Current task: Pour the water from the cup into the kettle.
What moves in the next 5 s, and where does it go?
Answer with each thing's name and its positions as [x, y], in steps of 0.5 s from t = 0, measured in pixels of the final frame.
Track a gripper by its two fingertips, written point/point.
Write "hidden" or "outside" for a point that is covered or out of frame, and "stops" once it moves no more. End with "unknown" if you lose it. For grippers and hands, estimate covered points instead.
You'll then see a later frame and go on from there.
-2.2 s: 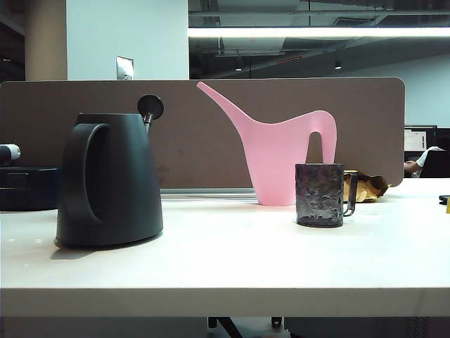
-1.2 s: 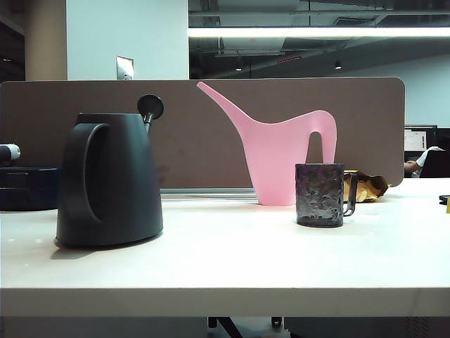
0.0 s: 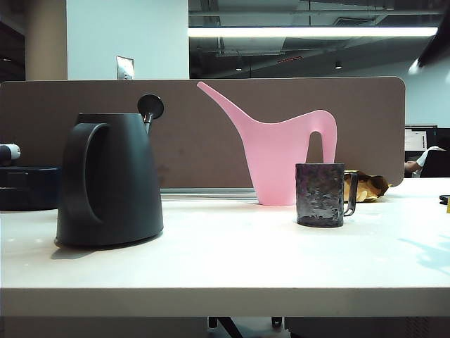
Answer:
dark textured glass cup: [323, 195] [323, 195] [323, 195] [323, 195] [323, 195] [328, 192] [335, 180] [335, 142] [305, 89] [259, 50] [210, 60]
robot's right gripper: [415, 65]/outside [381, 135]/[424, 148] [359, 169]/[397, 181] [350, 182]/[386, 193] [342, 193]/[377, 204] [346, 199]/[364, 205] [353, 199]/[355, 200] [357, 150]/[359, 150] [320, 99]/[323, 100] [276, 55]/[279, 55] [233, 60]/[236, 60]

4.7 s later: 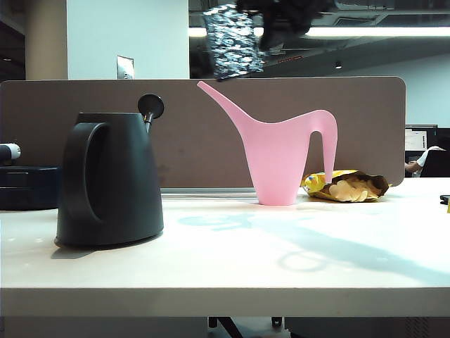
dark textured glass cup: [235, 42] [189, 75] [175, 71] [154, 75] [146, 77] [143, 79] [140, 81] [143, 82] [139, 82] [135, 81] [133, 80]
robot's right gripper: [256, 47]/[259, 47] [212, 70]/[215, 70] [198, 56]/[200, 55] [163, 57]/[165, 55] [157, 49]/[159, 46] [151, 57]/[152, 54] [143, 54]/[144, 51] [141, 56]/[142, 52] [133, 55]/[133, 52] [123, 53]/[123, 49] [125, 54]/[125, 50]

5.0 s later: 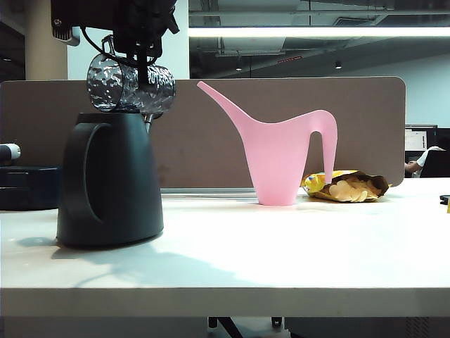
dark textured glass cup: [131, 81] [170, 61] [209, 40] [248, 19] [300, 19] [321, 70] [323, 140] [322, 185] [319, 196] stops
robot's right gripper: [125, 53]/[125, 50] [130, 53]/[130, 49] [183, 15]/[184, 12] outside [329, 11]/[331, 10] [347, 83]/[350, 83] [351, 145]/[354, 146] [346, 191]/[349, 192] [340, 205]/[354, 207] [346, 200]/[361, 202] [354, 188]/[370, 190]

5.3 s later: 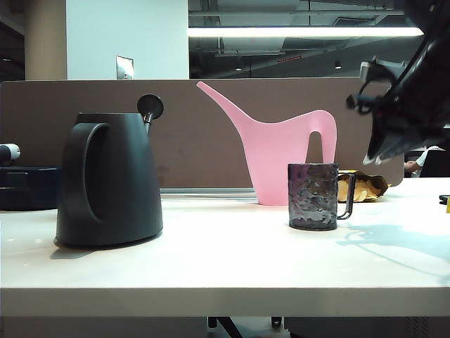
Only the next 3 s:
robot's right gripper: [366, 156]/[378, 158] [425, 104]/[428, 104] outside outside outside outside outside

